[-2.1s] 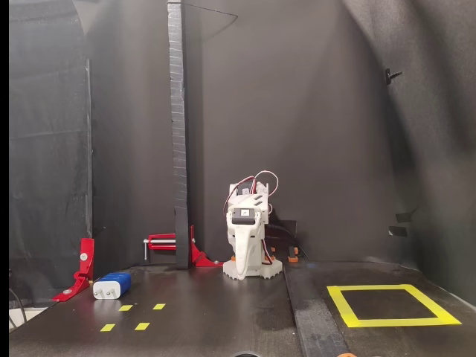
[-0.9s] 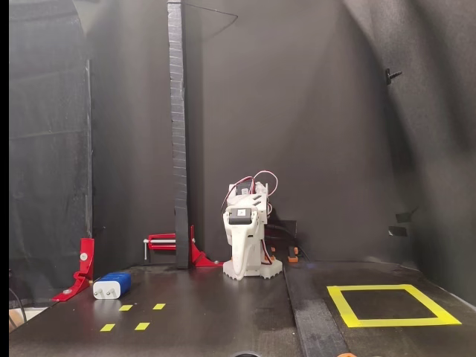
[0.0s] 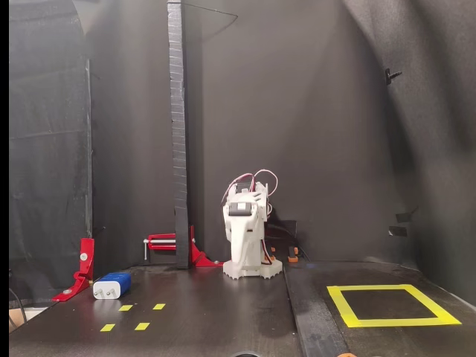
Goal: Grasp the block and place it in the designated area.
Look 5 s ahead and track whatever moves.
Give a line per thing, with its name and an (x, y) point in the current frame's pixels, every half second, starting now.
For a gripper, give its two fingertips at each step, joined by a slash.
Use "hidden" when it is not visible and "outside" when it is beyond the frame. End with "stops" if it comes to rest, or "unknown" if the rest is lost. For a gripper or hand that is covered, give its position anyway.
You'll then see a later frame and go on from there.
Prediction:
gripper: (239, 273)/(239, 273) (237, 218)/(237, 218) (234, 191)/(234, 191) (161, 192)/(161, 192) (123, 196)/(123, 196) (121, 207)/(121, 207) (120, 208)/(120, 208) (124, 228)/(124, 228) (118, 229)/(118, 229) (112, 240)/(112, 240) (112, 242)/(112, 242)

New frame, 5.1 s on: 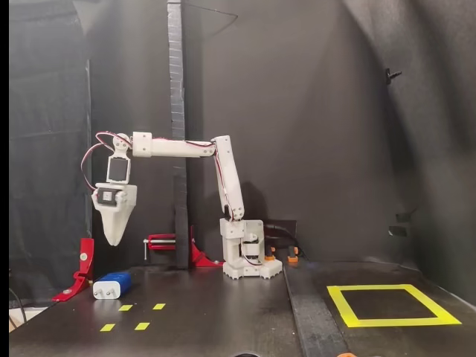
gripper: (113, 242)/(113, 242) (101, 242)/(101, 242) (104, 243)/(104, 243) (102, 245)/(118, 248) (95, 239)/(137, 250) (95, 252)/(137, 260) (89, 274)/(131, 283) (94, 287)/(136, 295) (94, 291)/(130, 298) (95, 293)/(120, 298) (96, 294)/(121, 298)

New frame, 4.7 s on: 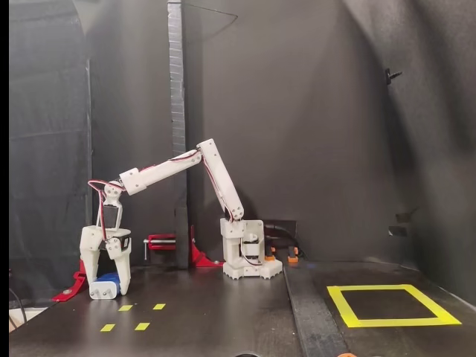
blue and white plug charger: (108, 286) (111, 285) (110, 263) (114, 242) (118, 242) (148, 250) (202, 253) (270, 252) (333, 250) (363, 248) (369, 245)
gripper: (95, 294)/(120, 298) (96, 289)/(121, 293) (97, 266)/(123, 268) (103, 242)/(129, 245) (107, 244)/(133, 247) (130, 256)/(159, 259) (184, 263)/(216, 265) (253, 265)/(290, 265) (316, 261)/(352, 261) (345, 256)/(378, 257) (353, 251)/(384, 252)

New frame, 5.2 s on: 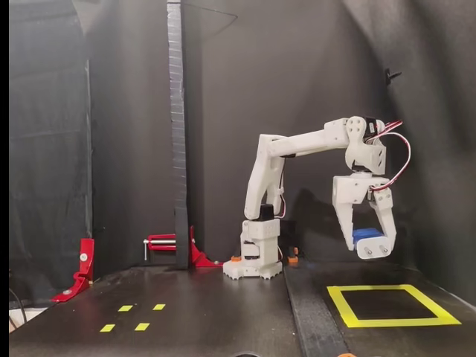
blue and white plug charger: (371, 243) (381, 269) (384, 289) (383, 294) stops
gripper: (353, 251)/(385, 252) (366, 279)/(399, 281) (366, 299)/(397, 303) (365, 301)/(397, 305) (365, 294)/(423, 304) (362, 291)/(421, 300) (356, 246)/(417, 248) (351, 234)/(412, 233) (351, 240)/(355, 239) (358, 240)/(358, 240) (356, 240)/(356, 240)

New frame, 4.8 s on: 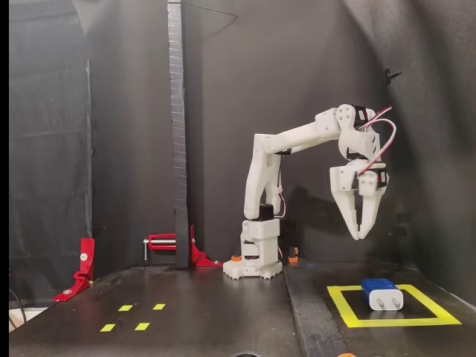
gripper: (359, 240)/(359, 240) (352, 241)/(352, 241) (297, 253)/(297, 253) (238, 255)/(238, 255) (240, 231)/(240, 231) (239, 217)/(239, 217) (236, 209)/(236, 209) (238, 241)/(238, 241) (241, 280)/(241, 280) stops

